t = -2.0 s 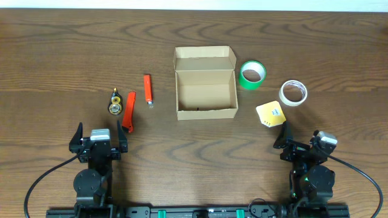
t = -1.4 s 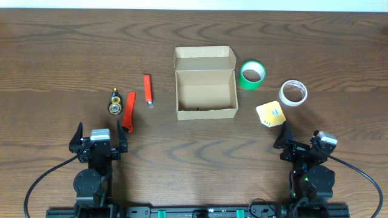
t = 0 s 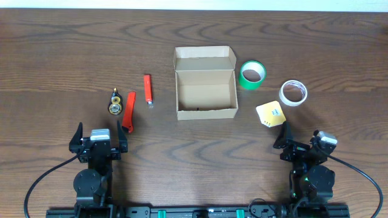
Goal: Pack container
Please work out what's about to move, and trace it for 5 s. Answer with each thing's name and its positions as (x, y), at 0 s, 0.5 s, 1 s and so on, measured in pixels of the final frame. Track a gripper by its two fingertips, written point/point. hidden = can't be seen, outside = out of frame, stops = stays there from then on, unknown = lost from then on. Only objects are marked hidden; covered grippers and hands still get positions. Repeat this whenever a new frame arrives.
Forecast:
green tape roll: (252, 75) (252, 75) (252, 75) (252, 75) (252, 75) (252, 75) (252, 75) (253, 75) (253, 73) (250, 63) (227, 52)
robot's left gripper: (83, 124)/(116, 122) (93, 122)/(126, 123) (88, 129)/(122, 127) (78, 108)/(114, 109) (69, 94)/(104, 92) (70, 109)/(104, 107) (72, 112)/(106, 110) (73, 113)/(106, 111) (73, 117)/(107, 115) stops
robot's right gripper: (287, 123)/(316, 131) (280, 123)/(308, 129) (272, 122)/(299, 125) (277, 89)/(308, 94) (267, 83)/(295, 88) (271, 58)/(296, 63) (255, 66)/(279, 68) (255, 80)/(275, 81) (266, 78)/(266, 78) (270, 58)/(270, 58) (235, 51)/(235, 51)

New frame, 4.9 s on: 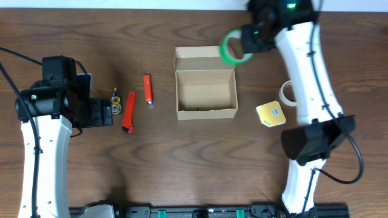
green tape roll: (236, 47) (190, 72) (189, 80) (192, 85) (193, 88) (194, 91) stops
robot's right gripper: (248, 47)/(248, 47) (197, 66)/(197, 66) (199, 78)/(199, 78) (207, 81)/(207, 81) (206, 86)/(207, 86) (202, 88)/(210, 84) (198, 83)/(207, 78) (242, 46)/(256, 42) (309, 69)/(322, 72) (296, 94)/(308, 97) (298, 101)/(308, 105)

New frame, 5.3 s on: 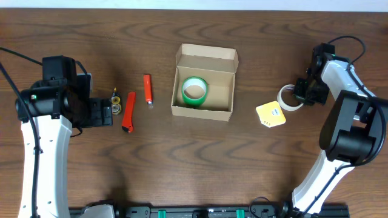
white tape roll: (290, 97) (256, 91) (222, 85) (195, 81) (195, 83) stops
robot's right gripper: (303, 103)/(303, 103) (298, 78)/(298, 78) (225, 56)/(225, 56) (205, 75)/(205, 75) (203, 78)/(203, 78) (199, 84)/(207, 78) (194, 64)/(205, 56) (266, 50)/(284, 46) (279, 100)/(298, 101) (268, 118)/(286, 116) (261, 120)/(281, 111)

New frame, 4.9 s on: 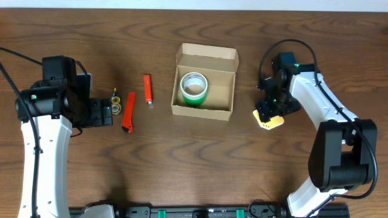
yellow sticky note pack: (268, 116) (268, 116) (268, 115) (265, 112) (264, 97) (243, 65) (223, 62) (206, 71) (193, 80) (190, 85) (190, 83)
robot's right gripper: (263, 119)/(282, 112) (260, 119)/(281, 110) (257, 126)/(280, 116) (264, 117)/(268, 115) (261, 108)/(266, 107) (247, 58)/(254, 56) (205, 69)/(213, 69) (197, 78)/(204, 80) (188, 79)/(197, 81) (185, 86)/(197, 89) (180, 83)/(199, 87)

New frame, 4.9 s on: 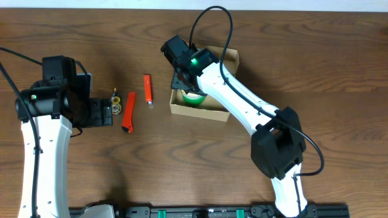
robot's right gripper: (181, 83)/(199, 88) (178, 82)/(199, 85) (172, 61)/(197, 62) (146, 91)/(168, 79) (152, 94)/(174, 79) (177, 69)/(195, 60) (186, 71)/(190, 70) (188, 72)/(188, 72) (188, 78)/(188, 78) stops

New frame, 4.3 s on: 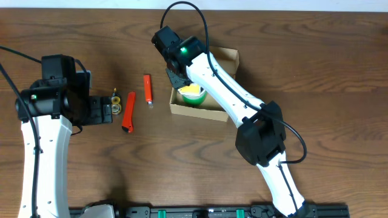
robot's left gripper: (73, 114)/(107, 112) (73, 114)/(107, 112) (73, 114)/(107, 112) (79, 113)/(112, 110) (99, 108)/(128, 104) (90, 112)/(118, 107) (96, 102)/(121, 101) (120, 89)/(143, 91) (135, 88)/(157, 90) (139, 92)/(156, 93) (141, 91)/(155, 92)
robot's right gripper: (188, 78)/(188, 78) (189, 80)/(189, 80) (187, 76)/(188, 76) (188, 57)/(207, 51) (266, 37)/(293, 38) (322, 40)/(348, 51) (319, 39)/(345, 50) stops

